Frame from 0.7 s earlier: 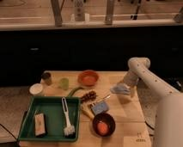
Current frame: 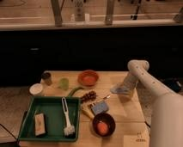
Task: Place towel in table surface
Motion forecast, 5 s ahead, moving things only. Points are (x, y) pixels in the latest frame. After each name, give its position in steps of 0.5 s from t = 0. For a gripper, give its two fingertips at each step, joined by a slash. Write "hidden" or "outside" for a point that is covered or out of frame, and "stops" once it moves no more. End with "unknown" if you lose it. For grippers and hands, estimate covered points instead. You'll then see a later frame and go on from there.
blue-gray towel: (121, 90) (121, 91) (120, 93) (120, 94) (120, 96) (120, 98) (120, 99) (120, 101) (119, 103) (119, 104) (119, 104)
robot's right gripper: (129, 99)/(120, 91) (126, 96)/(123, 94) (126, 96)/(125, 95) (128, 95)/(127, 95) (129, 94)/(128, 93) (128, 95)/(127, 95) (125, 98)/(124, 97) (123, 101)/(122, 100) (122, 104)/(121, 103) (122, 106)/(121, 105) (122, 107)/(121, 106)

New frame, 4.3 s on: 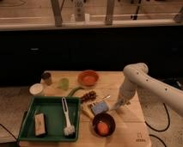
blue-gray towel: (119, 104) (119, 104) (120, 105) (120, 105) (120, 106) (120, 106) (120, 107) (120, 107) (120, 107) stops
robot's right gripper: (122, 105)/(121, 105) (122, 107)/(121, 106) (122, 107)/(121, 107) (121, 108)/(120, 107) (121, 109)/(120, 108) (122, 110)/(120, 108) (122, 110)/(120, 109) (123, 110)/(121, 109) (123, 110)/(121, 109) stops

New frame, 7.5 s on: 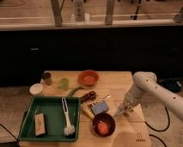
robot's right gripper: (126, 112)/(124, 111) (126, 113)/(124, 111) (127, 113)/(124, 111) (127, 114)/(124, 111) (127, 114)/(124, 111) (129, 116)/(122, 110) (134, 119)/(118, 106) stops

